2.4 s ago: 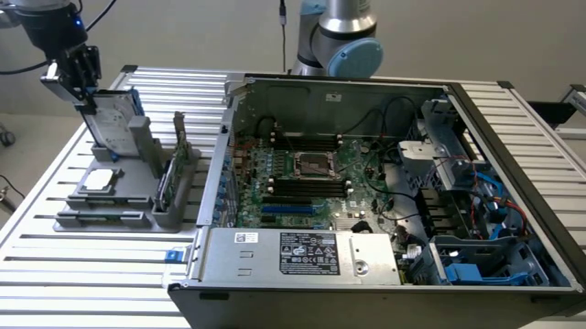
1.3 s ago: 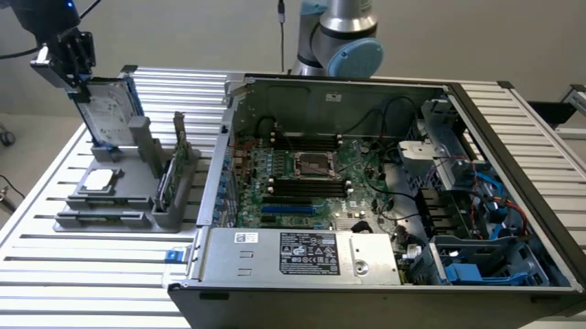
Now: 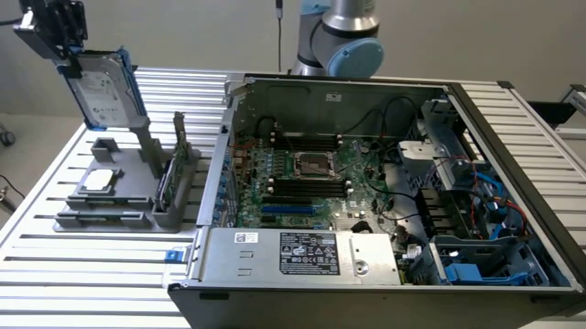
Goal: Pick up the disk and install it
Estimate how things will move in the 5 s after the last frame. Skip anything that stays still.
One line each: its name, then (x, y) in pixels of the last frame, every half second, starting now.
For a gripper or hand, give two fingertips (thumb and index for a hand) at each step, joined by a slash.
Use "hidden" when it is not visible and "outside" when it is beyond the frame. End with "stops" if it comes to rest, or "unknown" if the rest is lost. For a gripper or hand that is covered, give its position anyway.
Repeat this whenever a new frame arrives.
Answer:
hard disk in blue caddy: (103, 90) (109, 79) (116, 68) (122, 57) (130, 51) (139, 46) (147, 42) (155, 42) (163, 42) (171, 42) (184, 45)
black robot gripper: (71, 77)/(76, 71) (77, 64)/(82, 59) (83, 52)/(87, 47) (89, 39)/(93, 34) (97, 32)/(101, 27) (105, 26)/(109, 21) (113, 22)/(117, 16) (122, 22)/(125, 16) (130, 22)/(133, 16) (138, 22)/(141, 16) (153, 26)/(156, 20)

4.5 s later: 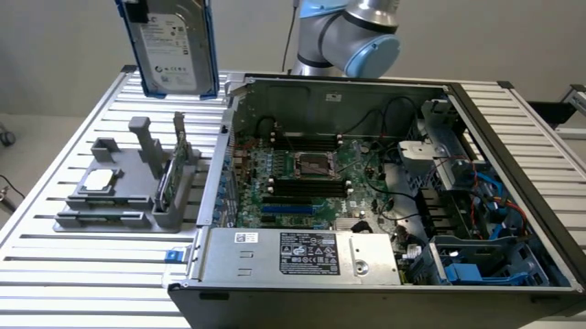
hard disk in blue caddy: (171, 42) (184, 45) (195, 48) (207, 51) (220, 54) (236, 53) (253, 52) (267, 53) (281, 57) (296, 61) (315, 65)
black robot gripper: (138, 22)/(141, 16) (153, 26)/(156, 20) (164, 30)/(167, 24) (176, 33)/(179, 27) (190, 35)/(191, 28) (206, 32)/(207, 26) (222, 30)/(223, 24) (237, 32)/(238, 25) (250, 36)/(251, 29) (265, 40)/(266, 32) (287, 42)/(287, 35)

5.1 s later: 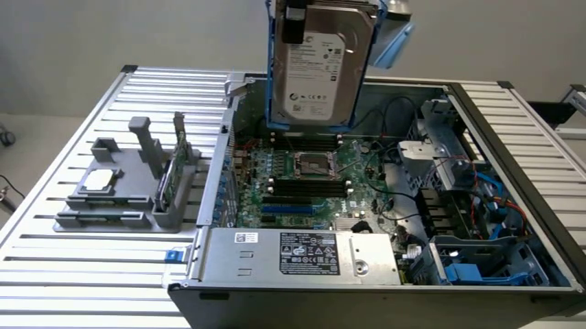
hard disk in blue caddy: (320, 65) (341, 65) (362, 68) (382, 72) (402, 75) (421, 79) (431, 83) (439, 86) (445, 90) (451, 94) (461, 96)
black robot gripper: (292, 43)/(292, 36) (315, 44)/(314, 36) (337, 46)/(336, 39) (359, 50)/(357, 43) (380, 55)/(378, 48) (400, 59)/(397, 52) (411, 61)/(407, 54) (419, 65)/(415, 57) (426, 70)/(422, 61) (432, 73)/(428, 65) (441, 74)/(437, 66)
human hand: outside outside outside outside (516, 237)/(506, 228) (524, 239)/(510, 231) (556, 258)/(535, 250) outside outside outside outside

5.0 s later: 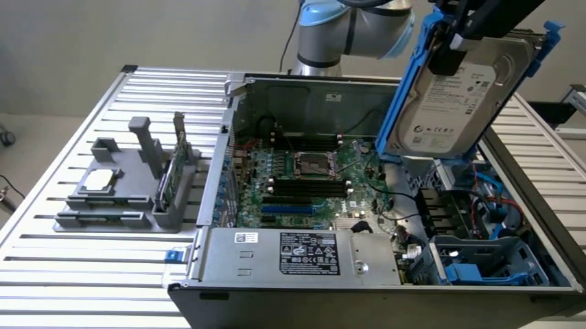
hard disk in blue caddy: (461, 96) (471, 98) (484, 102) (498, 111) (512, 119) (527, 130) (542, 149) (552, 165) (557, 179) (553, 183) (548, 186)
black robot gripper: (441, 74)/(437, 66) (453, 76)/(448, 68) (467, 82)/(463, 73) (487, 91)/(481, 83) (506, 101)/(500, 92) (526, 112)/(519, 103) (545, 133)/(538, 123) (558, 151)/(551, 140) (566, 167)/(559, 156) (561, 172)/(554, 161) (557, 177)/(550, 166)

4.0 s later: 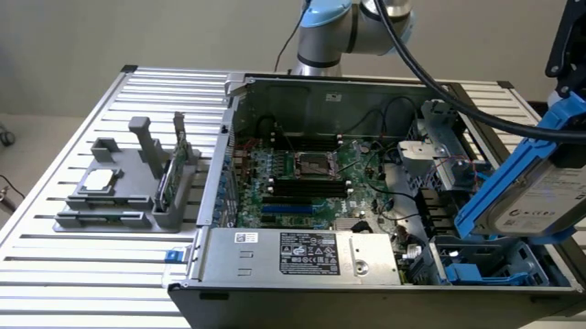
hard disk in blue caddy: (557, 179) (553, 183) (548, 186) (544, 190) (540, 193) (537, 195) (535, 197) (532, 199) stops
black robot gripper: (566, 167)/(559, 156) (561, 172)/(554, 161) (557, 177)/(550, 166) (552, 182)/(545, 171) (548, 186)/(541, 175) (544, 189)/(538, 178) (541, 191)/(535, 180) (538, 194)/(532, 183) stops

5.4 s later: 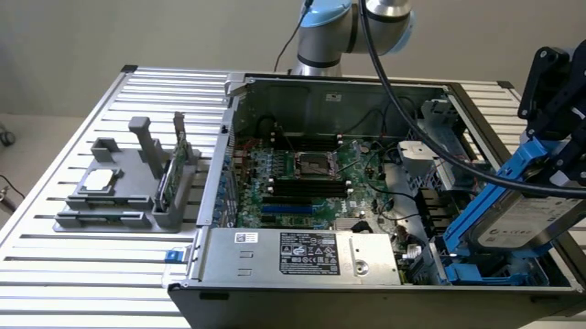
hard disk in blue caddy: (530, 201) (529, 202) (527, 203) (526, 204) (525, 206) (523, 207) (521, 208) (519, 208) (517, 210) stops
black robot gripper: (536, 196)/(529, 185) (534, 197)/(527, 186) (532, 198)/(526, 187) (530, 200)/(524, 189) (528, 201)/(522, 190) (525, 202)/(519, 191) (522, 203)/(516, 192) (519, 204)/(513, 193) (516, 206)/(510, 195) (514, 208)/(508, 197) (512, 210)/(506, 199)

